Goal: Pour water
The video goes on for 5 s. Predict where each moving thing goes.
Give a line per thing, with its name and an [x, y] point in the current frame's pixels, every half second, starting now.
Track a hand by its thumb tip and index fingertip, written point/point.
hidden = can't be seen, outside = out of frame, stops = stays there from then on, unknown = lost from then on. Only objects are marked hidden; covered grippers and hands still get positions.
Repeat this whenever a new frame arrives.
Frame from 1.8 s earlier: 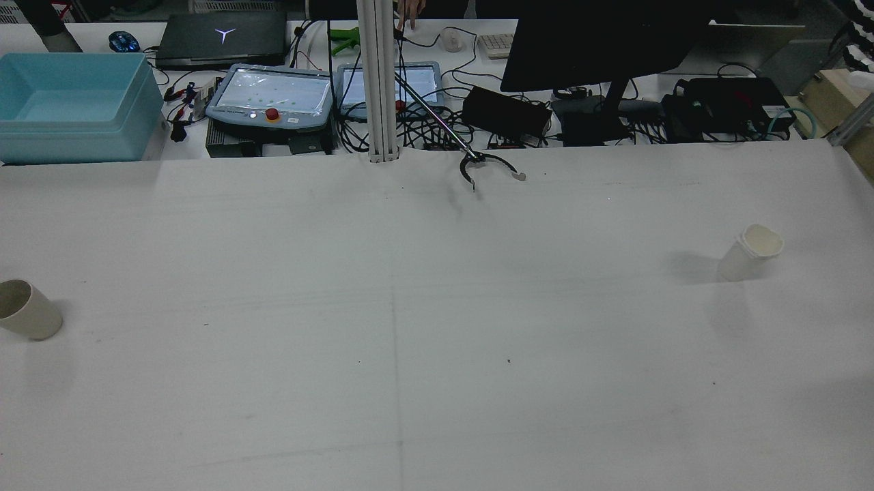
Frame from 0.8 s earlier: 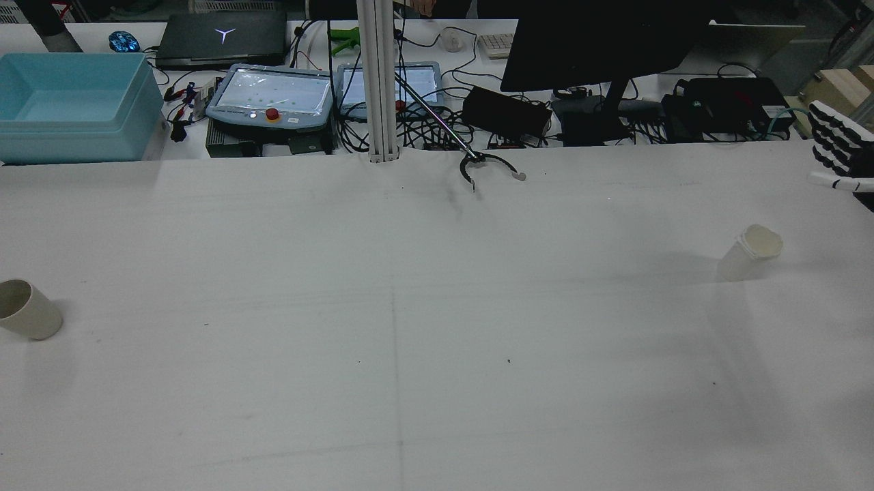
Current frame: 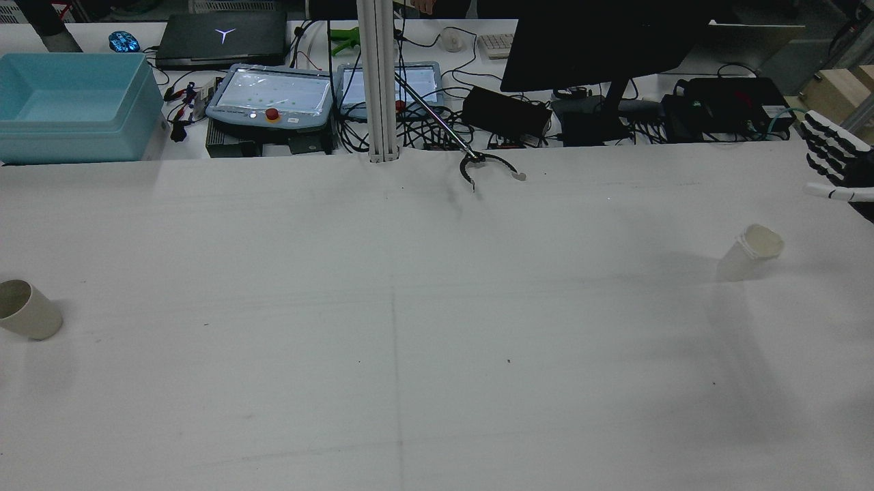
beige paper cup: [27, 310] [27, 310] [27, 310] [28, 305] [29, 300] [54, 279] [92, 271] [130, 273] [149, 274] [144, 274] [138, 274]
white paper cup: [751, 252] [751, 252] [751, 252] [751, 252] [751, 252] [751, 252] [751, 252] [751, 252] [747, 251] [737, 247] [727, 243]
left robot hand: outside [0, 353]/[6, 247] [9, 355]/[36, 253] [40, 346]/[64, 246] [50, 338]/[73, 246] [83, 307]/[101, 229] [124, 295]/[137, 223] [162, 296]/[172, 225] [182, 296]/[189, 227] [177, 296]/[183, 229] [173, 296]/[178, 230]
right robot hand: [804, 187]/[806, 112] [810, 190]/[813, 114] [814, 193]/[815, 116] [828, 195]/[830, 118] [850, 189]/[854, 112] outside outside outside [784, 278]/[768, 217] [757, 273]/[733, 214] [730, 269]/[699, 212]

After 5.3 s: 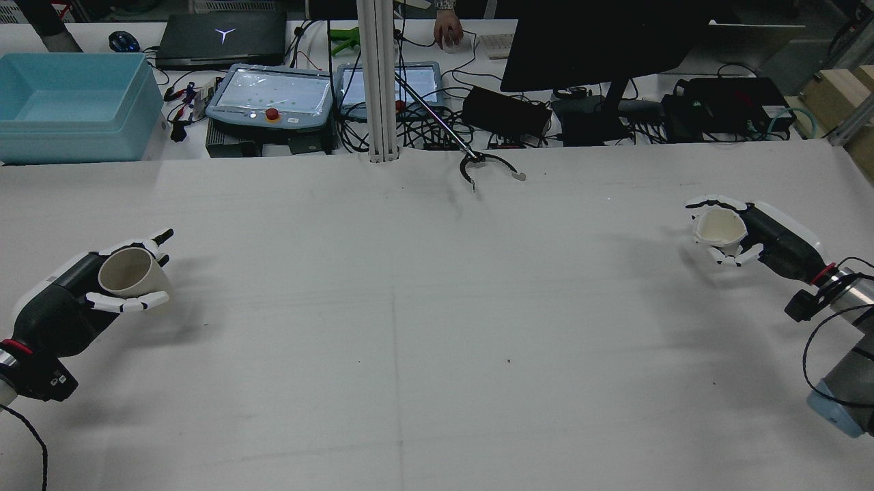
beige paper cup: [134, 276] [201, 284] [317, 302] [406, 306] [449, 292] [440, 280] [349, 267] [204, 258] [90, 256] [39, 245] [15, 270]
white paper cup: [716, 235] [683, 176] [620, 72] [530, 102] [457, 220] [496, 207] [667, 96] [836, 67] [868, 177] [871, 224] [871, 213]
left robot hand: [168, 296]/[172, 230] [233, 307]/[237, 242] [348, 330]/[349, 265] [435, 335]/[432, 268] [480, 323]/[472, 258] [471, 308]/[464, 245] [378, 292]/[382, 228] [232, 282]/[247, 219] [120, 278]/[142, 215] [67, 269]/[95, 204] [37, 293]/[67, 226]
right robot hand: [718, 262]/[686, 206] [678, 207]/[642, 145] [611, 118]/[570, 43] [523, 150]/[472, 77] [460, 254]/[397, 204] [496, 243]/[432, 189] [649, 140]/[595, 82] [820, 105]/[775, 60] [873, 197]/[823, 165] [873, 242]/[826, 217] [873, 230]/[839, 177]

